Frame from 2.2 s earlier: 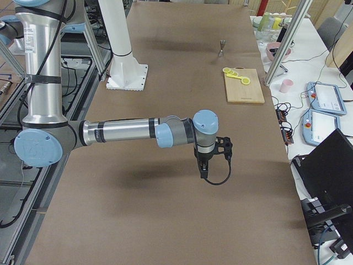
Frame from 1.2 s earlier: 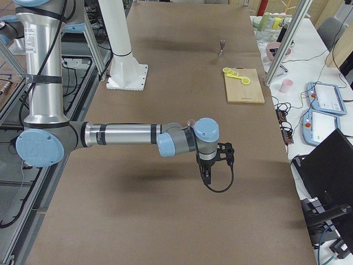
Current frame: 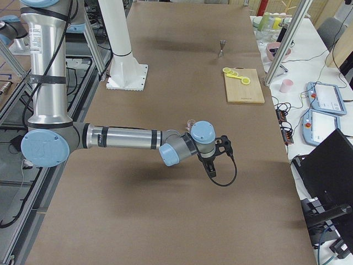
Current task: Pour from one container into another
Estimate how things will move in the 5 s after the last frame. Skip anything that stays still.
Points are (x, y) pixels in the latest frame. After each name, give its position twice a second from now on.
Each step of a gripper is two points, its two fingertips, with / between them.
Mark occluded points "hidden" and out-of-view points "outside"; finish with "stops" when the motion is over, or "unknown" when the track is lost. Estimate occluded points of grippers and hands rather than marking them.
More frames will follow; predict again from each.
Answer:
robot's left gripper: outside outside outside outside (213, 11)/(212, 17) (220, 27)/(219, 34) (221, 36)/(221, 42) (222, 36)/(223, 42) (220, 40)/(220, 46) (220, 42)/(222, 48) (220, 44)/(222, 50)
robot's right gripper: (206, 157)/(212, 174) (202, 151)/(209, 167) (200, 149)/(209, 162) (200, 151)/(214, 162) (203, 140)/(218, 149) (199, 139)/(212, 150) (199, 144)/(211, 155) (195, 135)/(208, 144) (190, 130)/(203, 138) (187, 133)/(200, 139) (185, 131)/(199, 136)

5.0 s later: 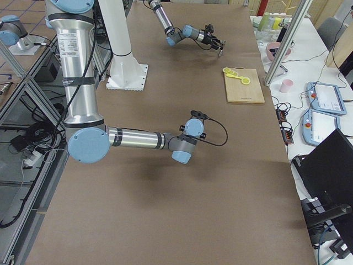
robot's left gripper: (220, 44)/(221, 50) (221, 44)/(222, 50) (220, 45)/(221, 51) (220, 47)/(222, 53) (220, 48)/(222, 53) (221, 49)/(223, 53) stops
robot's right gripper: (186, 131)/(199, 136) (184, 131)/(198, 135) (184, 129)/(198, 133) (185, 127)/(199, 131) (185, 127)/(199, 130) (186, 126)/(198, 129) stops

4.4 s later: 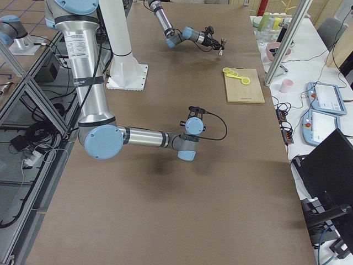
steel double-cone jigger: (222, 46) (221, 48) (218, 50) (211, 53) (205, 57) (201, 61) (196, 65) (198, 68) (200, 72) hidden hidden
robot's left gripper: (222, 49)/(223, 50) (221, 51)/(221, 52) (219, 54)/(218, 55) (212, 59)/(211, 60) (205, 61)/(202, 62) (195, 64)/(192, 65) (196, 70)/(193, 70) (199, 75)/(196, 75) (201, 78)/(198, 78) stops
robot's right gripper: (187, 125)/(197, 127) (188, 125)/(197, 127) (189, 123)/(196, 125) (191, 116)/(198, 118) (199, 108)/(206, 110) (204, 104)/(212, 107) (209, 102)/(217, 104) (212, 91)/(220, 94) (214, 82)/(221, 85) (207, 74)/(214, 77) (202, 74)/(209, 75)

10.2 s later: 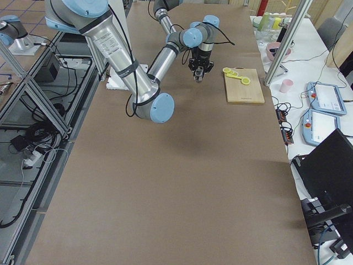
small clear glass cup: (199, 72) (199, 72) (199, 73) (200, 74) (201, 75) (201, 79) (203, 91) (206, 112) (209, 128) (211, 135) (213, 141)
steel double-cone jigger: (199, 76) (198, 75) (197, 75) (197, 75) (197, 75) (197, 76) hidden hidden (205, 54) (205, 45) (206, 36)
robot's left gripper: (200, 81)/(197, 82) (200, 81)/(197, 82) (199, 82)/(196, 82) (198, 82)/(195, 82) (198, 82)/(195, 82) (197, 81)/(194, 81) (197, 76)/(194, 77) (202, 69)/(199, 70) (208, 57)/(206, 58) (213, 46)/(211, 47) (208, 38)/(207, 40)
robot's right gripper: (194, 76)/(202, 77) (194, 77)/(201, 78) (194, 77)/(201, 78) (193, 76)/(201, 77) (193, 77)/(201, 78) (197, 79)/(205, 80) (198, 90)/(206, 91) (202, 109)/(210, 112) (207, 129)/(214, 133) (207, 140)/(213, 145) (208, 143)/(214, 148)

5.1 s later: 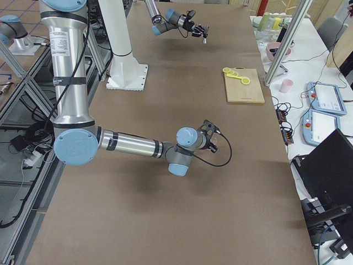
small clear glass cup: (213, 142) (213, 136) (212, 136) (210, 136) (208, 137) stops
steel double-cone jigger: (206, 35) (198, 30) (195, 30) (192, 30) (191, 31) (190, 32) (190, 33) stops
robot's left gripper: (206, 37)/(205, 38) (199, 32)/(198, 33) (195, 31)/(194, 33) (193, 31)/(192, 33) (191, 33)/(191, 34) (191, 34)/(191, 35) (191, 35)/(190, 36) stops
robot's right gripper: (209, 142)/(215, 147) (209, 136)/(216, 141) (209, 134)/(215, 139) (206, 134)/(212, 139) (205, 135)/(211, 140) (205, 136)/(211, 141) (203, 134)/(211, 142) (200, 133)/(210, 143) (193, 147)/(204, 159) (184, 167)/(191, 183) (184, 174)/(186, 193)

